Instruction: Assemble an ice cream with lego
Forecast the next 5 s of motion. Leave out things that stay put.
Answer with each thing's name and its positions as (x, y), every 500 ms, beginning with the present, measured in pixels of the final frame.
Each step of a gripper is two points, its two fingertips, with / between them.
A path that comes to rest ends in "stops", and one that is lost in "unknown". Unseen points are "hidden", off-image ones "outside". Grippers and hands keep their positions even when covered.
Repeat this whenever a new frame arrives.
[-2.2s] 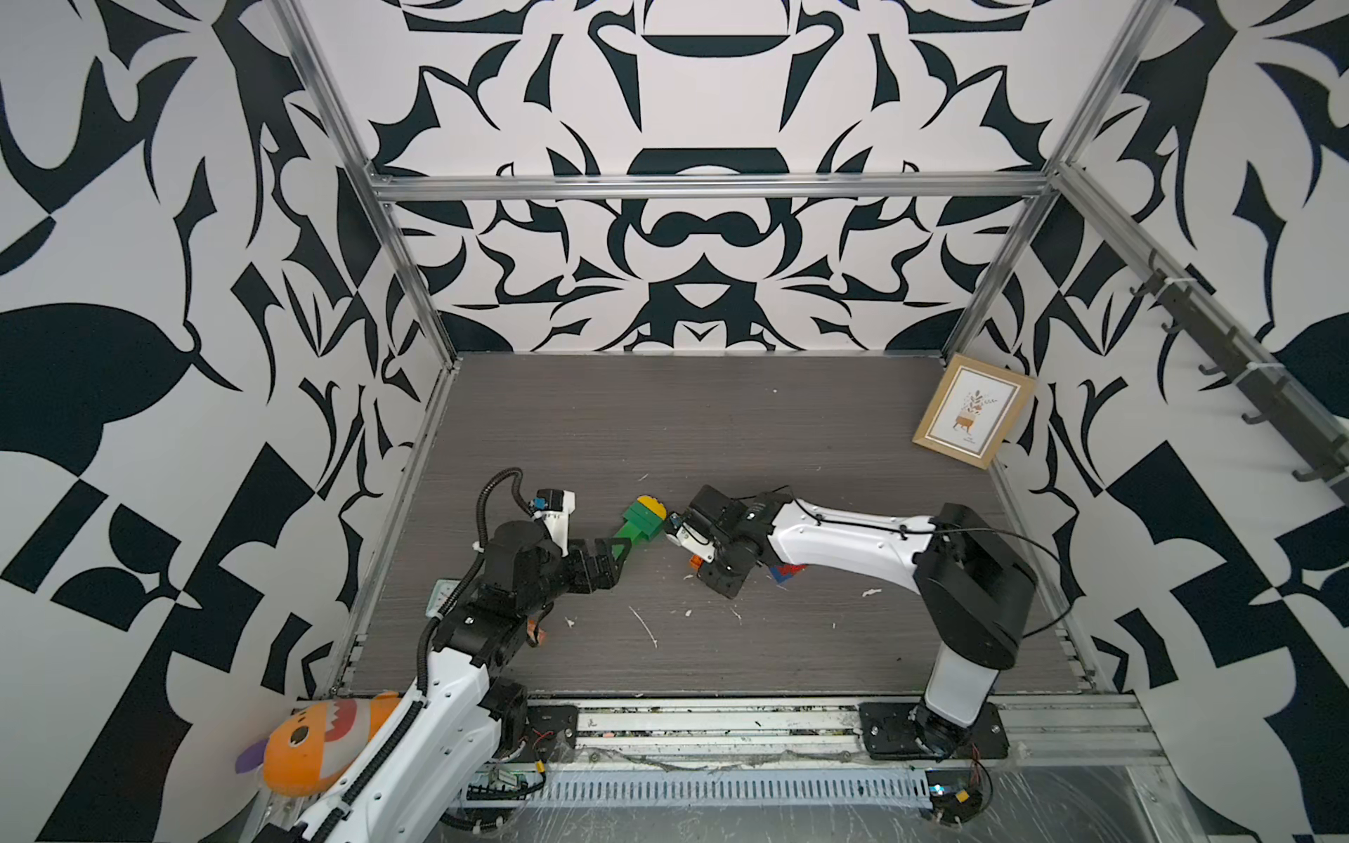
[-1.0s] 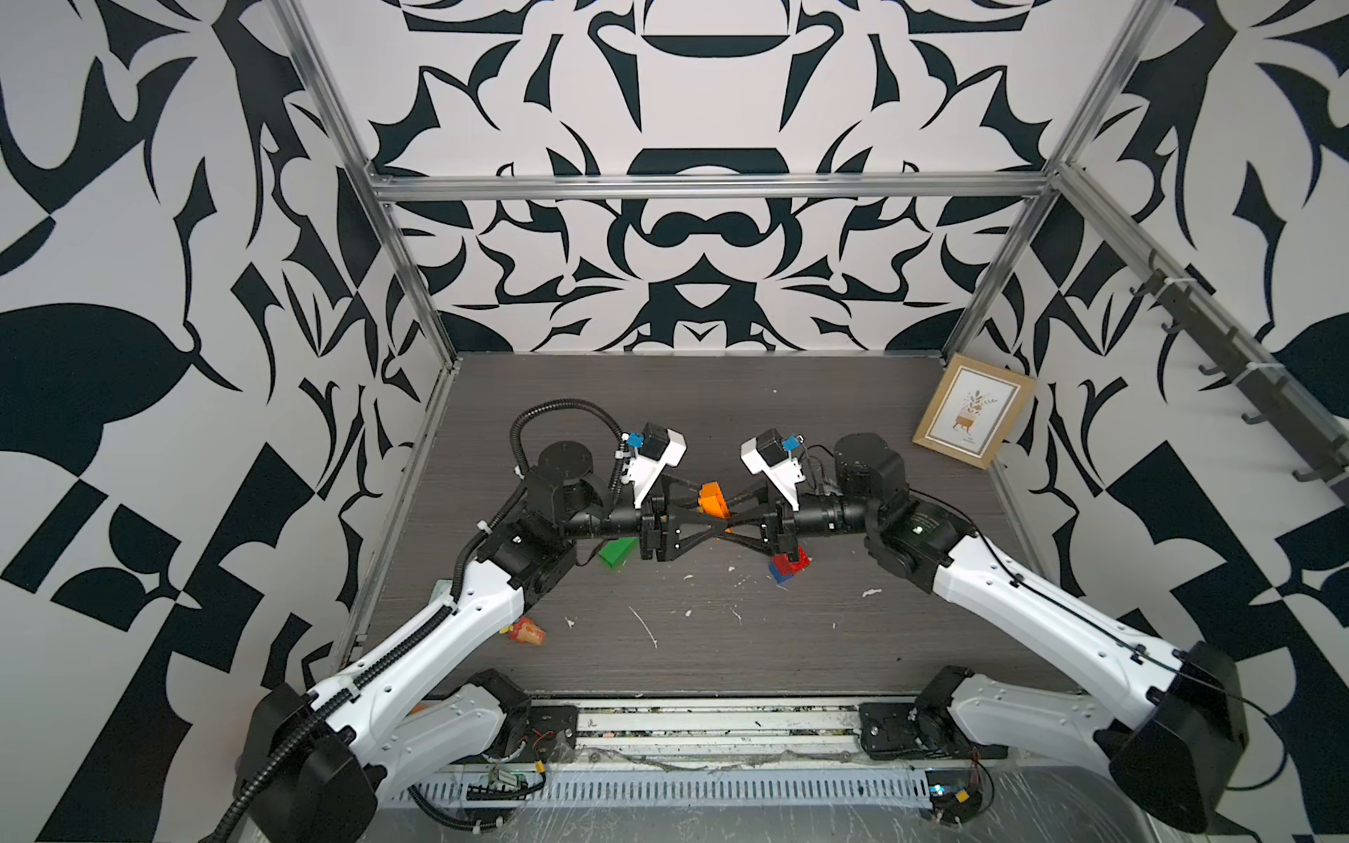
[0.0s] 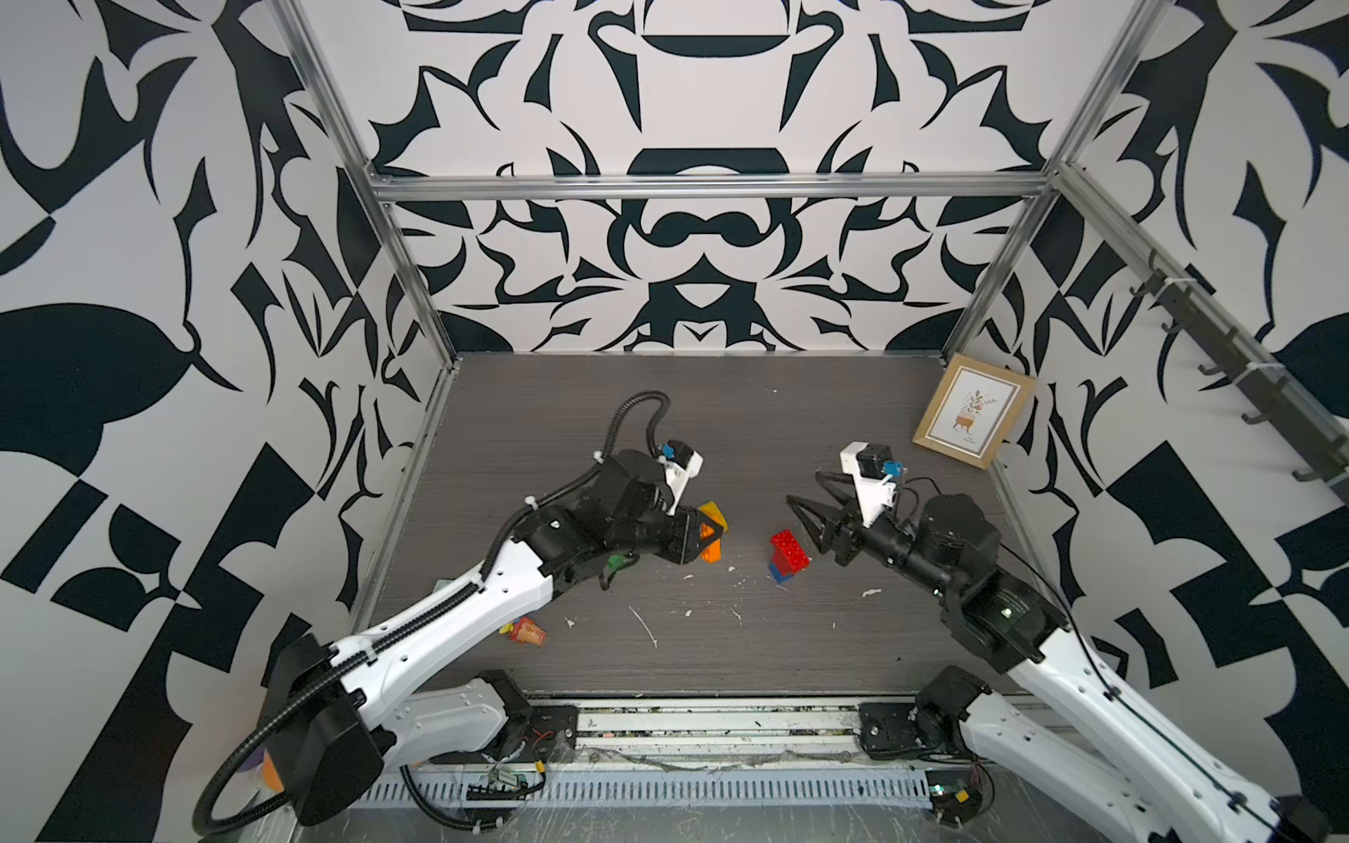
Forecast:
orange lego brick: (710, 544) (683, 603) (683, 603) (683, 603) (683, 603) hidden hidden hidden (788, 544) stops
robot's left gripper: (704, 524)/(718, 529) (675, 595)/(699, 598) (644, 545)/(697, 548) (566, 523)/(620, 517) (565, 521)/(618, 517) (562, 522)/(616, 519) (559, 522)/(614, 519) (599, 544)/(644, 547) (620, 545)/(661, 548) stops
robot's right gripper: (787, 498)/(812, 477) (781, 520)/(807, 507) (722, 590)/(750, 569) (671, 611)/(703, 597) (658, 605)/(686, 593) (657, 603)/(682, 587) (666, 609)/(683, 597) (698, 570)/(713, 559) (782, 547)/(796, 537) stops

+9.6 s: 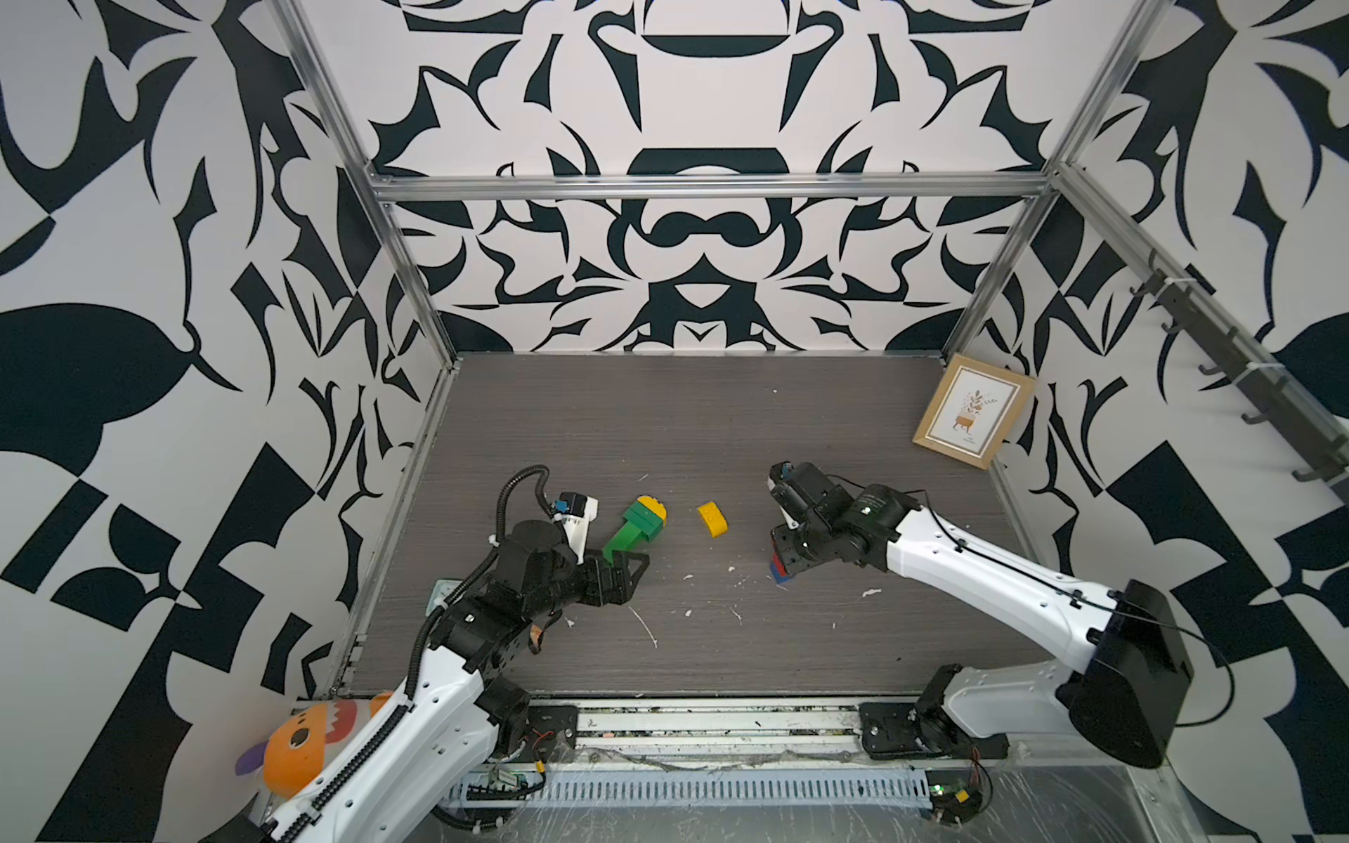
yellow rounded lego brick: (712, 518) (712, 518) (712, 518) (712, 518) (712, 518) (712, 518) (735, 498) hidden hidden hidden hidden
robot's left gripper: (604, 554)/(647, 559) (601, 553)/(645, 559) (600, 542)/(645, 547) (602, 539)/(647, 544) (599, 550)/(644, 553) (598, 548)/(643, 551) (604, 553)/(648, 557) (629, 546)/(667, 555) stops
robot's right gripper: (777, 550)/(796, 544) (776, 547)/(802, 538) (719, 506)/(744, 494) (695, 524)/(717, 509) (697, 521)/(719, 508) (699, 524)/(716, 516) (709, 494)/(724, 487) (783, 526)/(800, 520) (790, 548)/(806, 542) stops

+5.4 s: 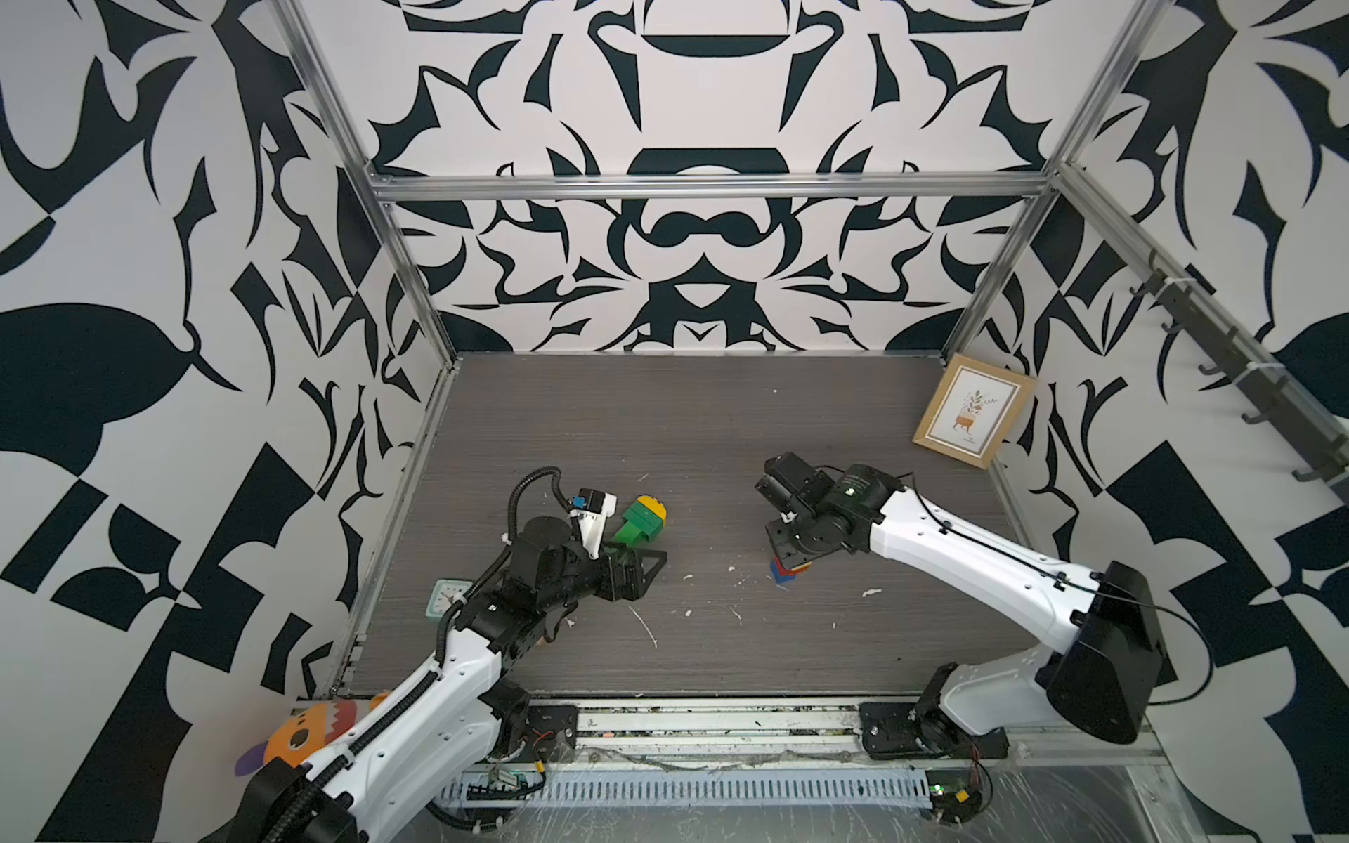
robot's right gripper: (779, 548)/(801, 540) (779, 542)/(803, 533) (777, 533)/(804, 523) (778, 543)/(804, 533) (780, 546)/(798, 540) (784, 543)/(800, 537) (784, 546)/(800, 541) (784, 547)/(800, 543) (784, 542)/(800, 537) (784, 521)/(799, 518) (776, 527)/(786, 529)

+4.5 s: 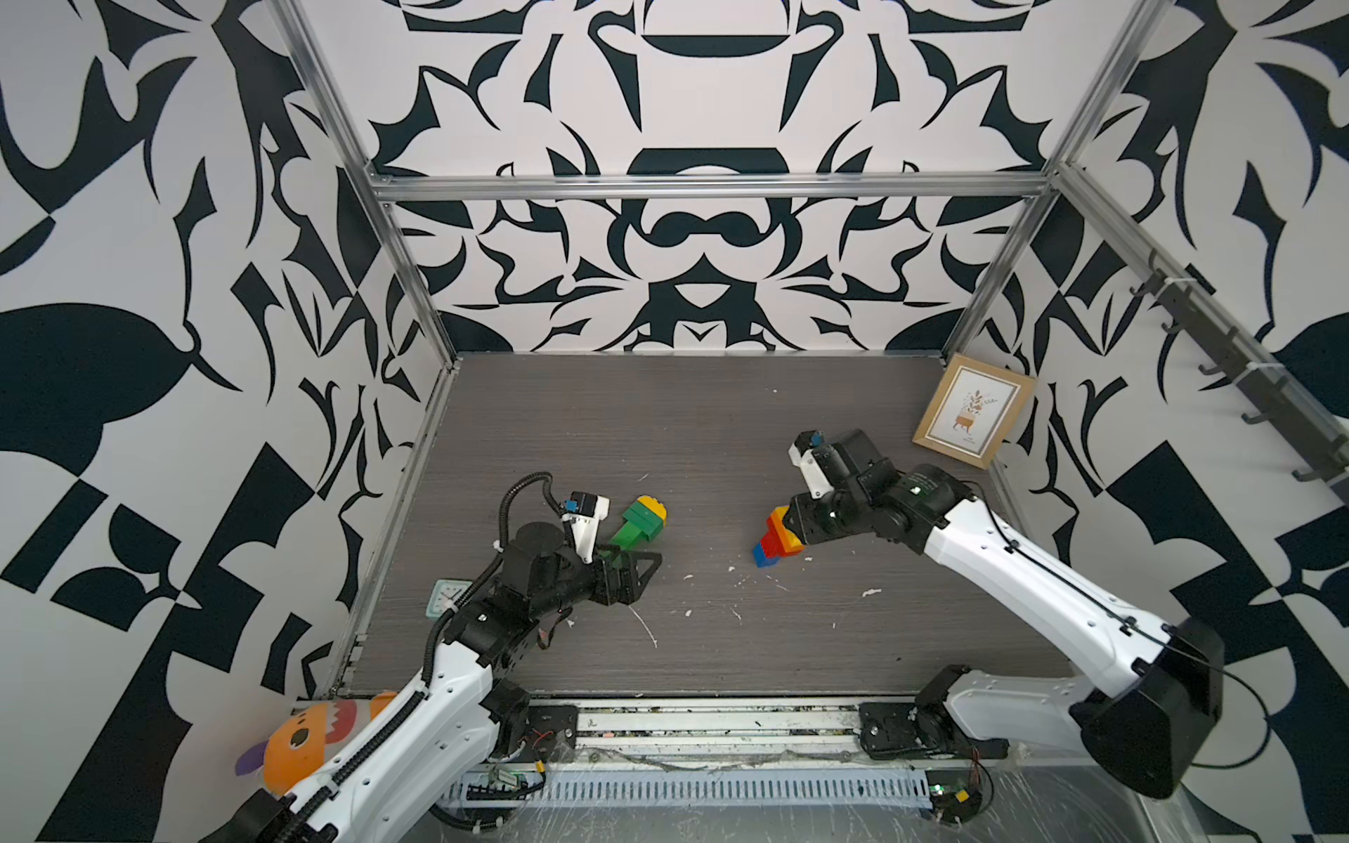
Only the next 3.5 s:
yellow rounded lego brick: (788, 527) (788, 530) (788, 532) (788, 535) (786, 550) (777, 538) (762, 521) (761, 521)
red and blue lego stack: (771, 546) (766, 548) (760, 550) (755, 552) stops
robot's left gripper: (621, 549)/(660, 558) (621, 551)/(660, 559) (622, 552)/(660, 559) (621, 551)/(660, 559) (618, 553)/(657, 561) (603, 545)/(648, 548) (546, 509)/(601, 508) (508, 499)/(560, 495)
robot's right gripper: (784, 521)/(799, 518) (776, 527)/(786, 529) (784, 527)/(793, 531) (791, 526)/(801, 531) (799, 525)/(814, 531) (773, 582)/(792, 588) (764, 529)/(785, 534) (866, 494)/(914, 502)

